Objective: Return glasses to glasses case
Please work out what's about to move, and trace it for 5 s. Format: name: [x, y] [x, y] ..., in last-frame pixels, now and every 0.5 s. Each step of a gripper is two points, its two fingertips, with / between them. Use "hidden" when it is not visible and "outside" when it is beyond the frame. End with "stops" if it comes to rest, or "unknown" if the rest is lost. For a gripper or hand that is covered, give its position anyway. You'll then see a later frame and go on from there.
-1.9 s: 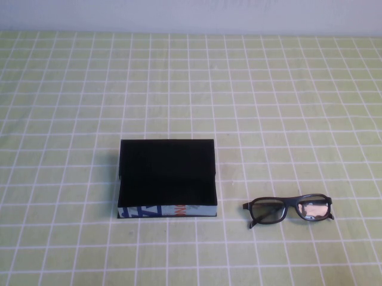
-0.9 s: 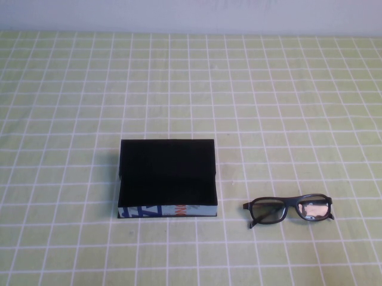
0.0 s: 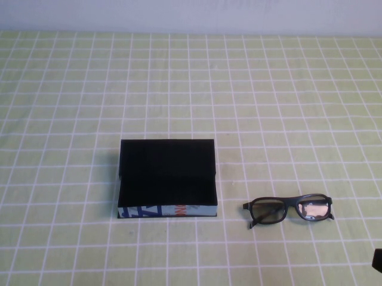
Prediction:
black-framed glasses: [289, 210] [289, 210] [289, 210] [289, 210] [289, 210] [289, 210] [290, 209] [290, 208] [270, 201] [194, 174] [185, 180]
robot's right gripper: outside [334, 240]/[334, 240] [280, 186]/[280, 186] [288, 202]/[285, 180] [289, 208]/[285, 187] [288, 214]/[284, 194] [292, 212]/[288, 197] [294, 211]/[293, 206] [275, 200]/[274, 199] [183, 176]/[183, 174] [170, 193]/[170, 192]

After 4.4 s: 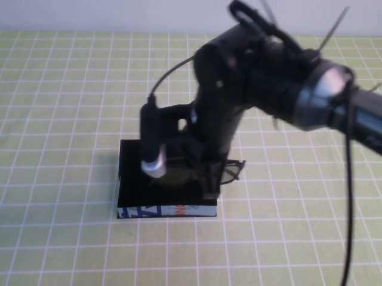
black-framed glasses: [196, 173] [187, 179] [177, 186] [169, 191] [169, 192] [168, 193] [168, 195] stops
robot's right gripper: [198, 173]/[197, 171] [169, 192]/[169, 190] [171, 194]/[171, 192] [169, 187]/[169, 186] [170, 194]/[170, 192] [169, 196]/[169, 195] [168, 198]/[168, 197] [174, 196]/[174, 179] [207, 129]/[208, 127] [217, 114]/[217, 114] [212, 111]/[212, 111]

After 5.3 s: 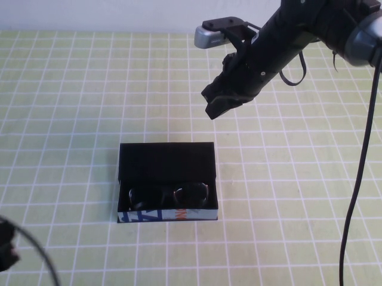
black glasses case with printed side: [168, 182] [168, 182] [168, 180] [168, 178] [168, 178] [169, 178] [170, 179] [170, 180] [168, 185] [167, 190] [167, 193]
robot's left gripper: [6, 229]/[6, 229] [135, 238]/[135, 238] [164, 222]/[164, 222] [160, 218]/[160, 218] [162, 218]/[162, 218] [161, 218]/[161, 218] [162, 218]/[162, 218] [160, 215]/[160, 215] [158, 221]/[158, 221] [119, 231]/[119, 231] [15, 209]/[15, 209]
robot's right gripper: [211, 113]/[211, 113] [211, 113]/[211, 113] [210, 112]/[210, 112] [198, 124]/[198, 124] [190, 136]/[190, 136] [176, 134]/[176, 134] [177, 140]/[177, 140] [170, 146]/[170, 146] [156, 148]/[156, 148] [170, 193]/[170, 193] [166, 188]/[166, 188]

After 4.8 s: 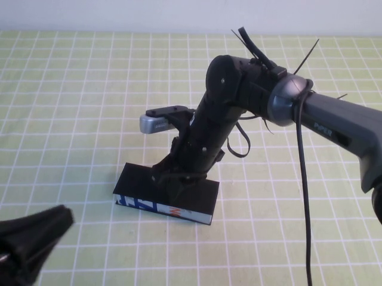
robot's left gripper: [69, 213]/[69, 213] outside outside outside outside outside outside outside outside outside outside
robot's right gripper: [170, 198]/[170, 198] [190, 147]/[190, 147] [289, 184]/[289, 184] [327, 235]/[327, 235] outside outside outside stops

